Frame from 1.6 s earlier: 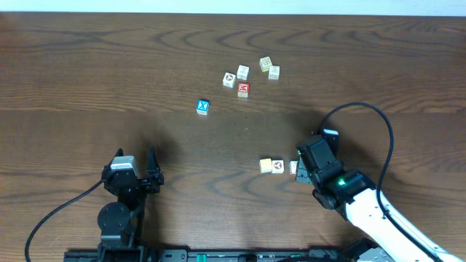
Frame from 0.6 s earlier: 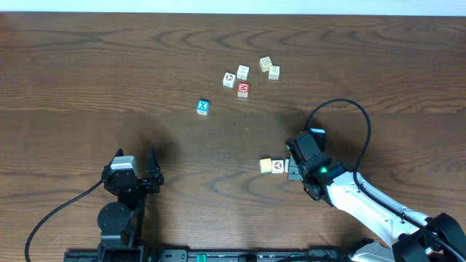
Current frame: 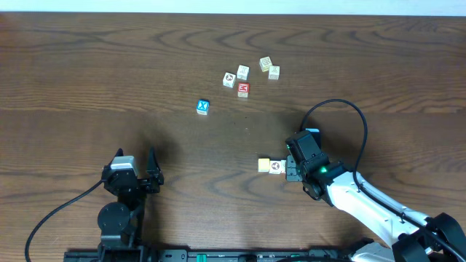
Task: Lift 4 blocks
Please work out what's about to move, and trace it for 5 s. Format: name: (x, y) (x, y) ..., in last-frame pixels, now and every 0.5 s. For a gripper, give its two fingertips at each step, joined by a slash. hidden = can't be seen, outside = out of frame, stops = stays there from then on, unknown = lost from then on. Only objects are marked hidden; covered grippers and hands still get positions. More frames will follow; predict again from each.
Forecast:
robot's right gripper: (295, 163)/(303, 163) (296, 163)/(304, 163) (296, 163)/(308, 163) (291, 156)/(308, 157) (304, 150)/(321, 153) (319, 162)/(319, 162) (315, 168)/(315, 168) (306, 165)/(306, 165) (301, 161)/(301, 161) (299, 162)/(299, 162) (304, 162)/(305, 162)

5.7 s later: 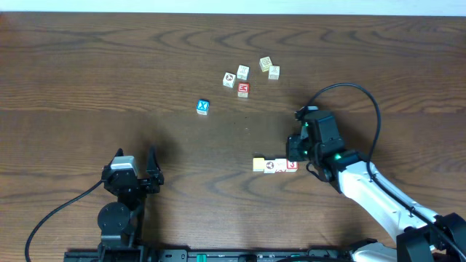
robot's right gripper: (290, 140)/(290, 140) (271, 134)/(272, 134) (257, 141)/(257, 141) (261, 149)/(261, 149) (262, 151)/(262, 151) (263, 153)/(263, 153) (251, 141)/(251, 141) (244, 166)/(244, 166) (249, 163)/(249, 163) (235, 177)/(235, 177) (244, 159)/(244, 159)

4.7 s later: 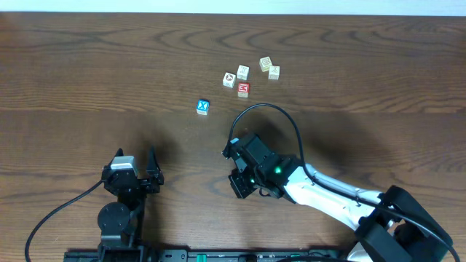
robot's right gripper: (232, 179)/(232, 179) (258, 140)/(258, 140) (283, 131)/(283, 131) (284, 140)/(284, 140) (286, 148)/(286, 148) (287, 153)/(287, 153) (287, 155)/(287, 155) (285, 153)/(285, 153) (282, 153)/(282, 153) stops

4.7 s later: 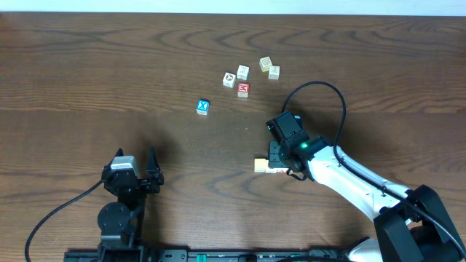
robot's right gripper: (282, 154)/(282, 154) (279, 155)/(279, 155) (279, 155)/(279, 155) (280, 157)/(280, 157) (279, 148)/(279, 148) (318, 149)/(318, 149) (330, 143)/(330, 143) (316, 168)/(316, 168) (306, 169)/(306, 169) (304, 168)/(304, 168) (305, 165)/(305, 165)

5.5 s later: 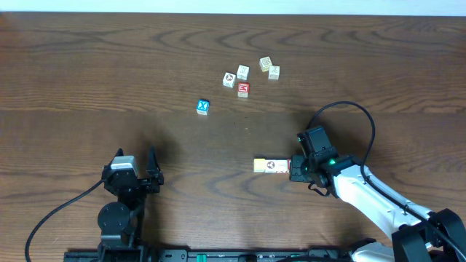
robot's left gripper: (123, 150)/(151, 148) (123, 150)/(151, 148) (123, 150)/(151, 148) (123, 150)/(151, 147) (120, 145)/(150, 144) (110, 151)/(144, 152) (112, 149)/(146, 152) (137, 148)/(164, 146) (154, 150)/(168, 150) (182, 146)/(190, 146) (212, 155)/(213, 155)
robot's right gripper: (300, 168)/(300, 168) (302, 168)/(302, 168) (313, 162)/(313, 162) (315, 157)/(315, 157) (321, 163)/(321, 163) (326, 166)/(326, 166) (326, 168)/(326, 168) (325, 171)/(325, 171) (323, 166)/(323, 166) (319, 167)/(319, 167) (315, 166)/(315, 166)

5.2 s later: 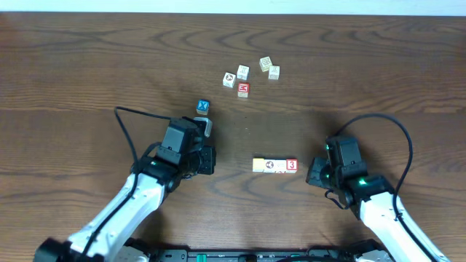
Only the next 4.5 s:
robot's left gripper: (214, 152)/(215, 153) (230, 159)/(231, 159) (235, 156)/(236, 156) (243, 163)/(244, 163) (239, 162)/(240, 162) (243, 162)/(244, 162) stops
robot's right gripper: (315, 170)/(315, 170) (304, 169)/(304, 169) (297, 167)/(297, 167) (293, 168)/(293, 168) (292, 168)/(292, 168) (292, 168)/(292, 168) (293, 168)/(293, 168) stops

